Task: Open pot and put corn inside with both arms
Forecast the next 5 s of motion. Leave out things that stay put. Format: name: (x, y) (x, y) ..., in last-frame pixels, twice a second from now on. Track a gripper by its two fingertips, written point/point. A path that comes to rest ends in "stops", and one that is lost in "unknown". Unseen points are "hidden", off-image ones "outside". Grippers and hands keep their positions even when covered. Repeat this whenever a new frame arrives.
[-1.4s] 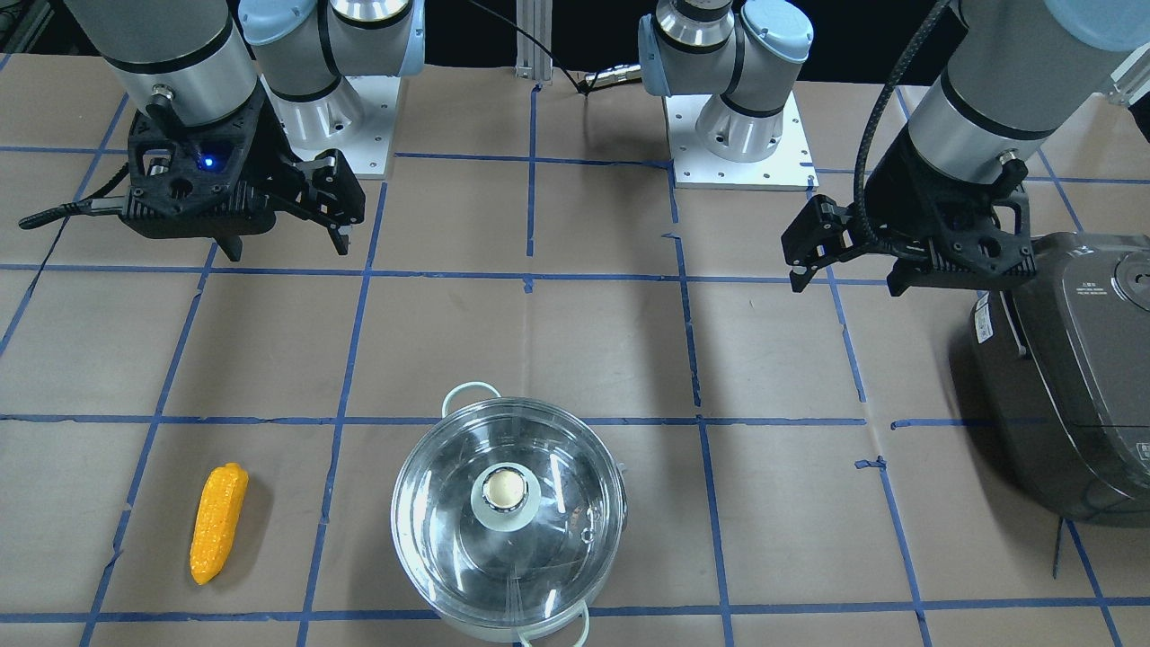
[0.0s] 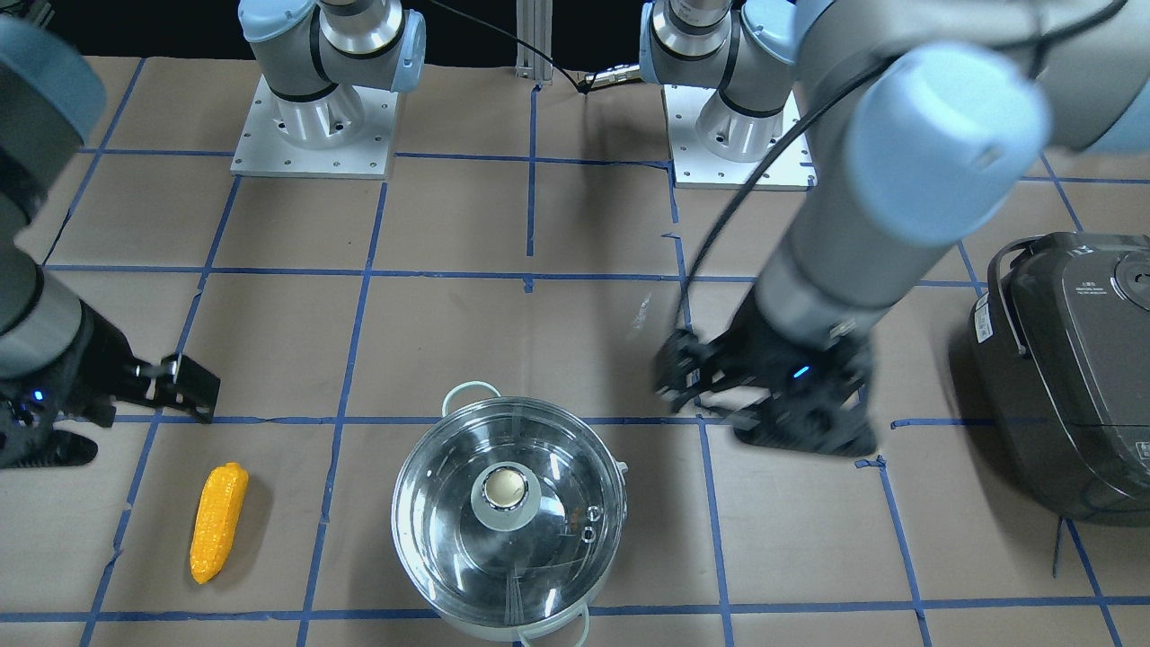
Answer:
yellow corn cob: (217, 523) (217, 523) (214, 523) (200, 511) (171, 483) (325, 482) (467, 506) (510, 518) (514, 523) (504, 514) (503, 512)
glass pot lid with knob: (509, 507) (509, 507) (509, 507) (509, 504) (509, 498) (691, 492) (813, 514) (831, 529) (812, 539) stops
robot's left gripper: (777, 412)/(682, 402) (617, 500)/(527, 493) (555, 493)/(467, 490) (532, 497)/(468, 497) (531, 478)/(482, 478) (705, 462)/(653, 465) (870, 497)/(828, 503) (850, 526)/(813, 531) (842, 527)/(805, 531) (871, 516)/(803, 526) (899, 389)/(821, 396)
robot's right gripper: (211, 412)/(119, 416) (244, 503)/(167, 509) (252, 519)/(190, 524) (229, 528)/(198, 530) (206, 491)/(170, 493) (339, 486)/(301, 487) (505, 506)/(470, 508) (529, 506)/(495, 510) (542, 491)/(472, 499) (498, 392)/(409, 400) (363, 249)/(268, 252)

